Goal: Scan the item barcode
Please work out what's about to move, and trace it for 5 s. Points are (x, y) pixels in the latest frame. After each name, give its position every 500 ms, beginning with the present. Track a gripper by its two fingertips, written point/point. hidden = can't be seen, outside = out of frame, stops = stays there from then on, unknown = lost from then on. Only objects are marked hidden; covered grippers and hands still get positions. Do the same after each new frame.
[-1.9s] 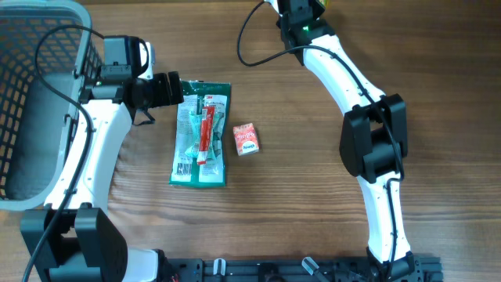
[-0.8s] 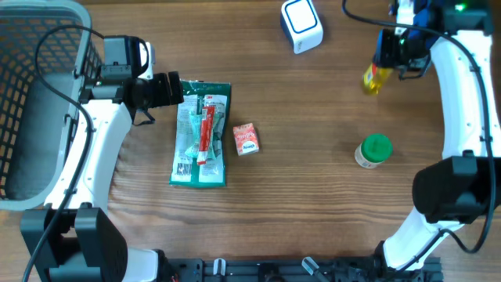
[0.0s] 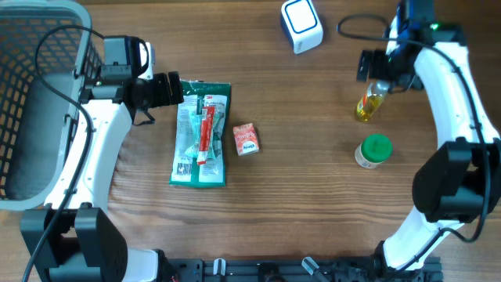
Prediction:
small red tissue pack: (246, 139) (246, 139) hidden hidden hidden hidden (254, 139) (282, 129) (282, 130) (282, 130) hidden
robot's right gripper: (361, 75)/(400, 81) (293, 75)/(328, 71) (214, 147)/(248, 136) (228, 142)/(250, 136) (235, 147)/(254, 142) (250, 143)/(259, 142) (266, 141)/(266, 141) (283, 131)/(300, 130) (265, 123)/(280, 122) (257, 131)/(263, 131) (273, 144)/(280, 143)

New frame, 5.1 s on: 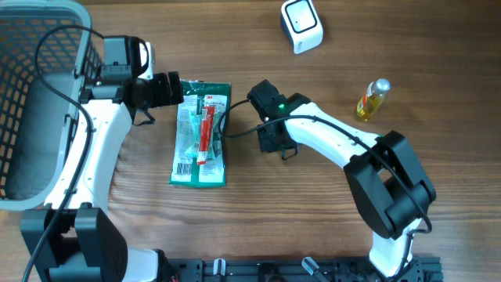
small red tissue pack: hidden (282, 130) (282, 130) (282, 130) (282, 130) (271, 134) (261, 136) (266, 135) (267, 136) (272, 133) (272, 133)
robot's right gripper: (272, 144)/(279, 143) (276, 130)/(282, 128) (276, 129)/(284, 126) (279, 133)/(286, 130) (281, 132)/(282, 132) (267, 123)/(267, 123) (265, 136)/(265, 137) (268, 134)/(268, 134) (267, 135)/(267, 135) (273, 129)/(279, 133) (277, 114)/(289, 120)

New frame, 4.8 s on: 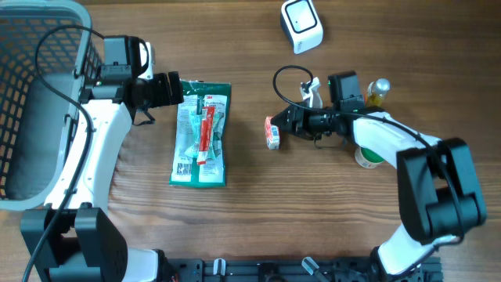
robot's right gripper: (272, 122)/(281, 127) (265, 112)/(288, 113) (257, 130)/(285, 126) (262, 138)/(283, 135) (270, 137)/(279, 136) (262, 129)/(286, 126) (259, 129)/(289, 126) (263, 130)/(286, 127) (270, 130)/(277, 130) (270, 135)/(282, 133) (276, 136)/(285, 135)

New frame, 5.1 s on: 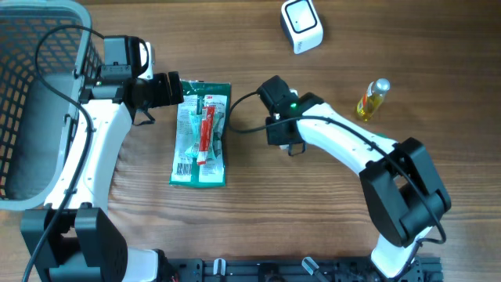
small red tissue pack: (283, 133) (305, 128) stops
robot's right gripper: (281, 134)/(289, 134) (301, 128)/(310, 128) (288, 98)/(310, 97) (216, 138)/(231, 137) (201, 150)/(212, 150) (200, 150)/(218, 150) (198, 150)/(220, 150) (198, 154)/(213, 154) (198, 155)/(211, 155) (200, 155)/(209, 156) (204, 156)/(205, 156)

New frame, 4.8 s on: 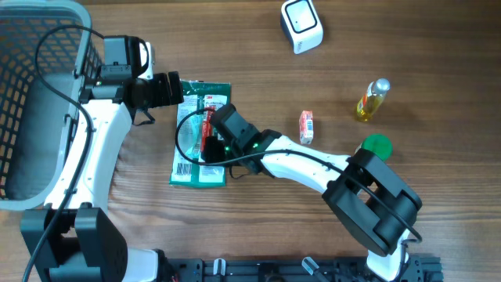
long red stick sachet: (206, 136) (212, 144) (218, 153) (224, 162) (232, 179) (230, 170) (232, 36) hidden hidden hidden (326, 21)
robot's right gripper: (204, 156)/(205, 156) (203, 158)/(204, 158) (234, 172)/(234, 171) (240, 179)/(240, 179) (246, 189)/(246, 189) (254, 198)/(254, 198) (264, 58)/(264, 58) outside (325, 18)/(325, 17) (332, 28)/(332, 28) (332, 32)/(333, 31)

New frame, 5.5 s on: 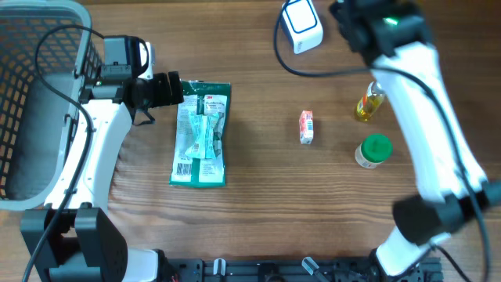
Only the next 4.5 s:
small red tissue pack: (306, 127) (306, 127) (306, 127) (306, 127) (306, 127) (306, 127) (304, 127) (291, 129) stops
long red stick sachet: hidden (348, 92) (348, 111) (349, 125) stops
robot's right gripper: outside (346, 103)/(347, 103) (347, 130)/(347, 130) (324, 120)/(345, 121) (298, 119)/(316, 121) (303, 121)/(311, 122) (319, 124)/(319, 124) (300, 125)/(300, 125) (297, 123)/(306, 123) (296, 124)/(305, 125)

